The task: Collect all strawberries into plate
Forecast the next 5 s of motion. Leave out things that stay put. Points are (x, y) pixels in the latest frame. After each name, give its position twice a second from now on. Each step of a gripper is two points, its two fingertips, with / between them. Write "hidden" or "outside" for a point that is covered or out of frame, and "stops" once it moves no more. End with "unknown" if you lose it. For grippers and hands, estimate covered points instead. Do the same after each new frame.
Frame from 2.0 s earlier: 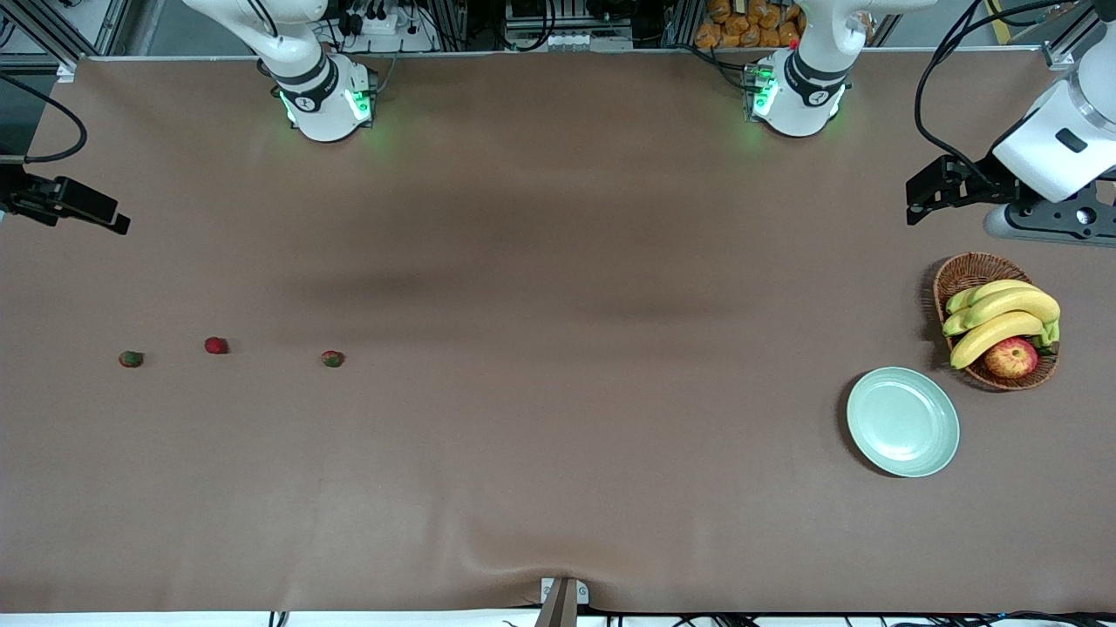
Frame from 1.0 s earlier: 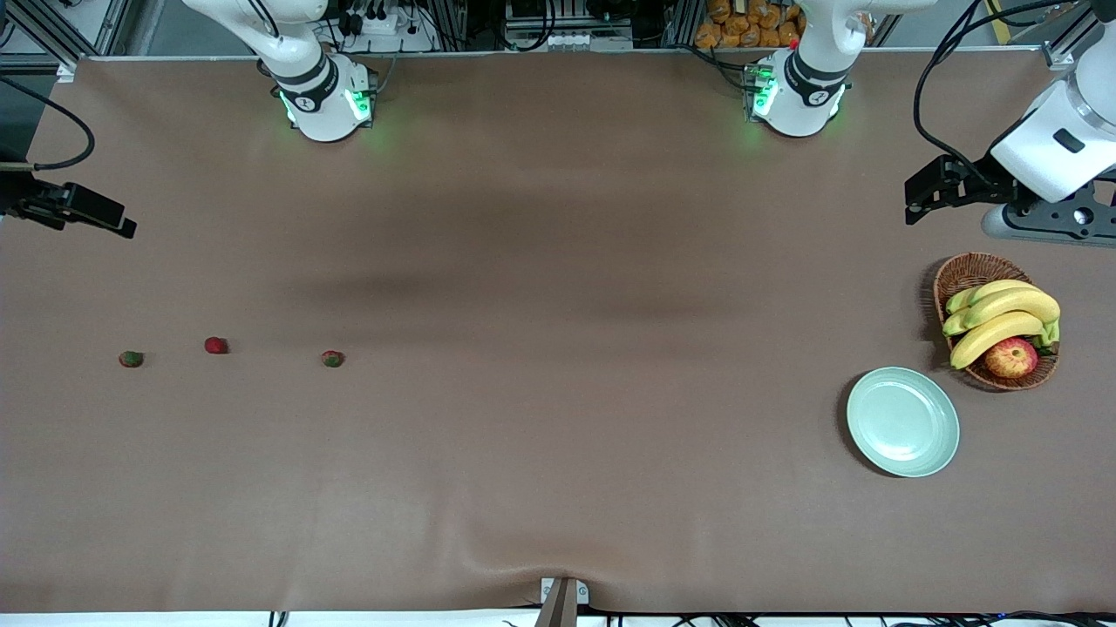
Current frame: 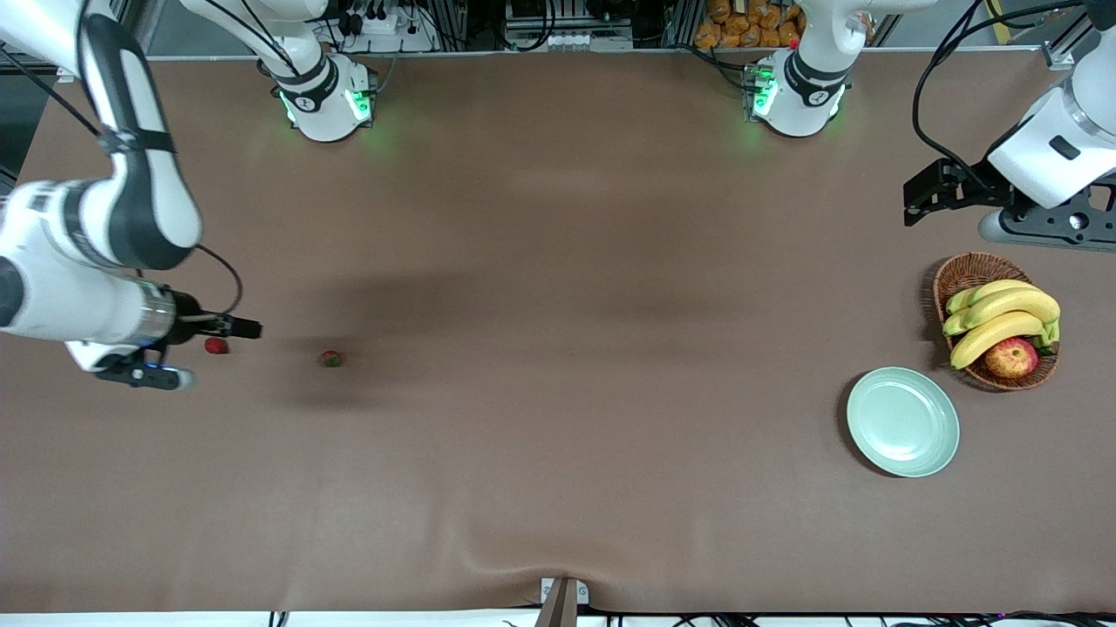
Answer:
dark red-green strawberry: (331, 359) (331, 359) (331, 359) hidden hidden hidden hidden hidden hidden hidden (586, 300)
robot's left gripper: (908, 222)/(984, 228) (907, 222)/(983, 229) (906, 222)/(982, 229) (906, 223)/(981, 230) (903, 225)/(978, 232) (902, 224)/(976, 232) (902, 226)/(977, 232) (899, 230)/(972, 237) (885, 240)/(955, 247) (832, 259)/(894, 269) (806, 278)/(865, 288)
robot's right gripper: (204, 323)/(254, 330) (262, 336)/(306, 344) (305, 342)/(346, 351) (314, 357)/(343, 364) (326, 359)/(340, 362) (358, 352)/(372, 358) (487, 314)/(501, 322) (552, 289)/(565, 297) (571, 286)/(583, 294) (575, 295)/(589, 306) (559, 291)/(594, 317)

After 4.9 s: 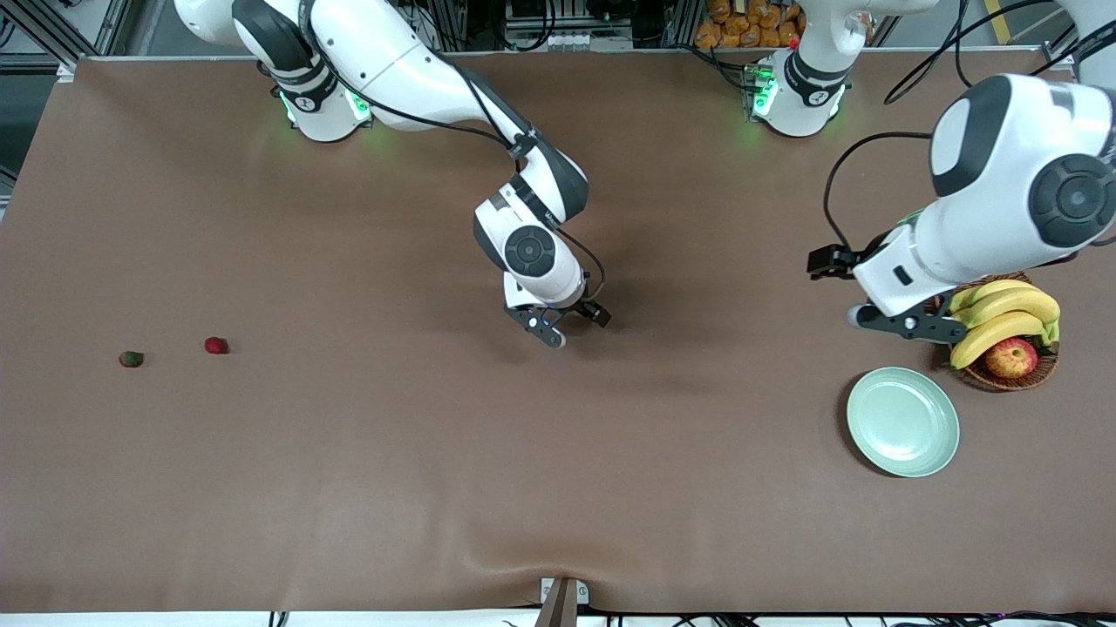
robot's left gripper: (813, 276)/(872, 286) (762, 288)/(817, 299) (637, 281)/(688, 287) (580, 288)/(628, 291) (560, 303)/(605, 304) (553, 299)/(597, 298) (560, 298)/(597, 296) (566, 301)/(598, 301) (574, 302)/(590, 302) (600, 325)/(616, 323) (733, 385)/(748, 377)
robot's right gripper: (563, 292)/(597, 316) (513, 313)/(550, 344) (377, 347)/(424, 370) (220, 347)/(272, 360) (156, 330)/(207, 332) (164, 313)/(210, 313) (163, 332)/(208, 331) (179, 341)/(222, 341) (200, 344)/(225, 343) stops

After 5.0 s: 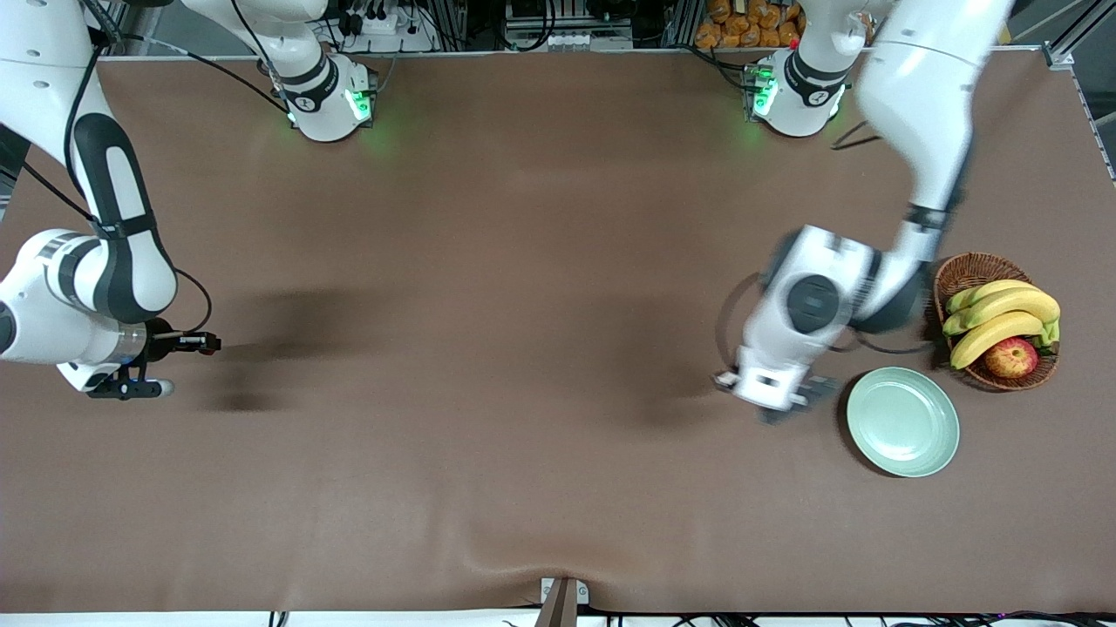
bright red strawberry: (211, 345) hidden hidden hidden hidden hidden (584, 352) (584, 352) (584, 352) hidden hidden
robot's left gripper: (733, 385)/(748, 377) (866, 409)/(881, 400) (902, 416)/(917, 409) (897, 416)/(919, 407) (880, 424)/(926, 406) (856, 427)/(903, 411) (845, 427)/(892, 412) (785, 423)/(831, 409) (639, 378)/(688, 373) (560, 354)/(607, 354) (563, 354)/(608, 360)
robot's right gripper: (201, 344)/(217, 344) (249, 342)/(266, 345) (369, 324)/(385, 332) (467, 312)/(480, 323) (565, 321)/(576, 333) (588, 329)/(597, 341) (576, 312)/(602, 342) (519, 313)/(549, 352) (417, 332)/(458, 366) (272, 347)/(323, 370) (174, 350)/(228, 359)

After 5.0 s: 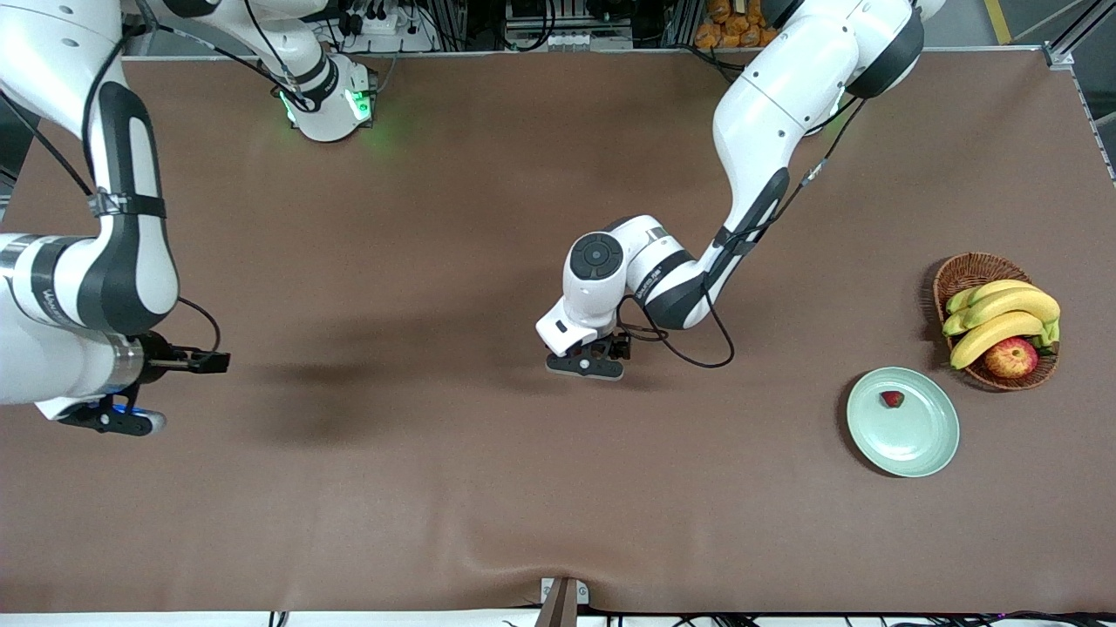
robot's left gripper: (563, 354)/(608, 360) (558, 347)/(603, 354) (555, 340)/(599, 350) (563, 341)/(600, 349) (567, 343)/(596, 349) (574, 346)/(589, 349) (582, 358)/(598, 359) (715, 413)/(730, 406) (848, 428)/(860, 417) (889, 410)/(901, 398) (914, 412)/(931, 398)
robot's right gripper: (174, 350)/(228, 359) (152, 337)/(201, 339) (177, 330)/(223, 331) (174, 324)/(219, 326) (152, 330)/(198, 327) (96, 346)/(144, 335) (105, 359)/(150, 347) (106, 361)/(144, 349) (120, 360)/(136, 354) (121, 362)/(137, 357) (137, 358)/(152, 354)

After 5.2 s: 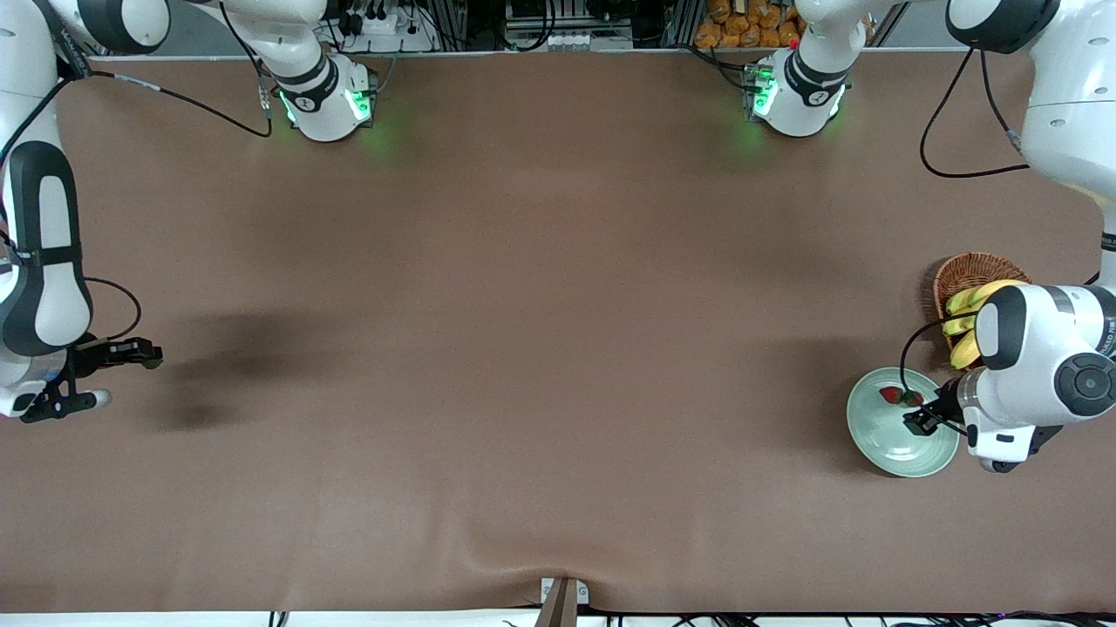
robot's left gripper: (910, 419)/(938, 396) (871, 429)/(910, 401) (813, 426)/(856, 404) (788, 416)/(835, 399) (783, 415)/(830, 399) (774, 413)/(821, 398) (767, 412)/(814, 398) (720, 405)/(768, 394) (628, 387)/(674, 374) (562, 356)/(602, 334) (548, 351)/(580, 321)
robot's right gripper: (143, 356)/(158, 352) (179, 348)/(196, 347) (264, 344)/(281, 349) (378, 335)/(394, 344) (499, 322)/(512, 334) (563, 310)/(575, 321) (567, 320)/(578, 332) (551, 308)/(580, 341) (471, 331)/(504, 369) (369, 337)/(412, 369) (262, 338)/(313, 357)

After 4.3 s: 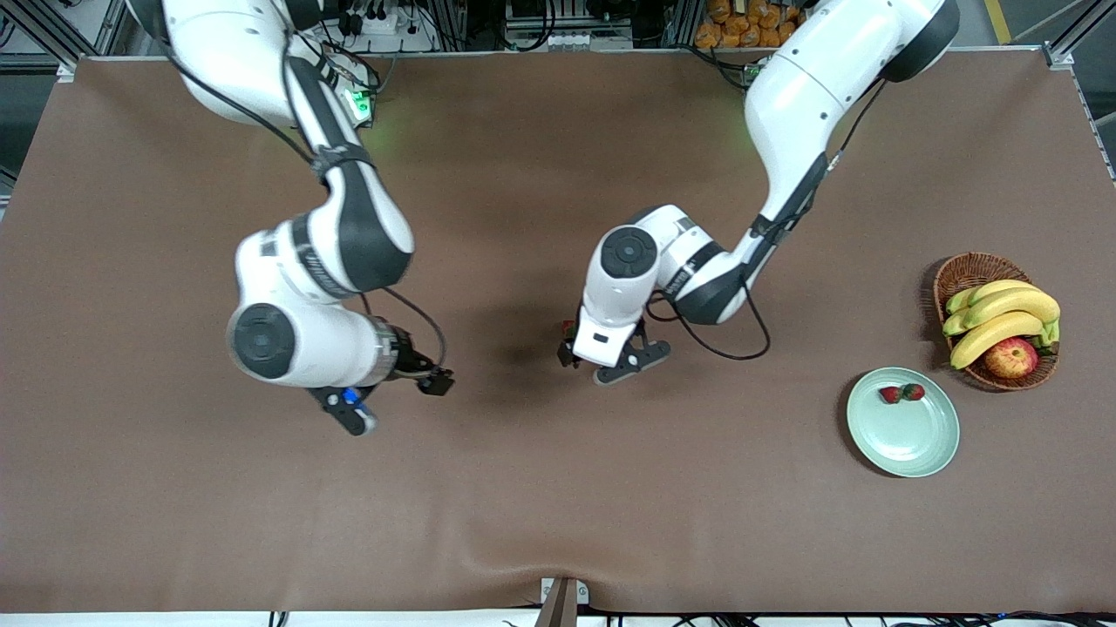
robot's left gripper: (574, 363)/(617, 344) (549, 352)/(584, 325) (548, 347)/(578, 316) (555, 350)/(584, 319) (555, 347)/(582, 319) (560, 343)/(580, 321) (564, 335)/(577, 321) (583, 351)/(593, 339) (761, 432)/(768, 417) (890, 441)/(897, 427) (905, 450)/(923, 417)
robot's right gripper: (408, 338)/(447, 373) (296, 338)/(344, 363) (192, 327)/(248, 336) (94, 270)/(159, 275) (59, 233)/(127, 234) (77, 236)/(144, 235) (77, 236)/(143, 236) (81, 236)/(146, 235) (83, 232)/(147, 232) (34, 228)/(108, 231) (32, 227)/(106, 230)

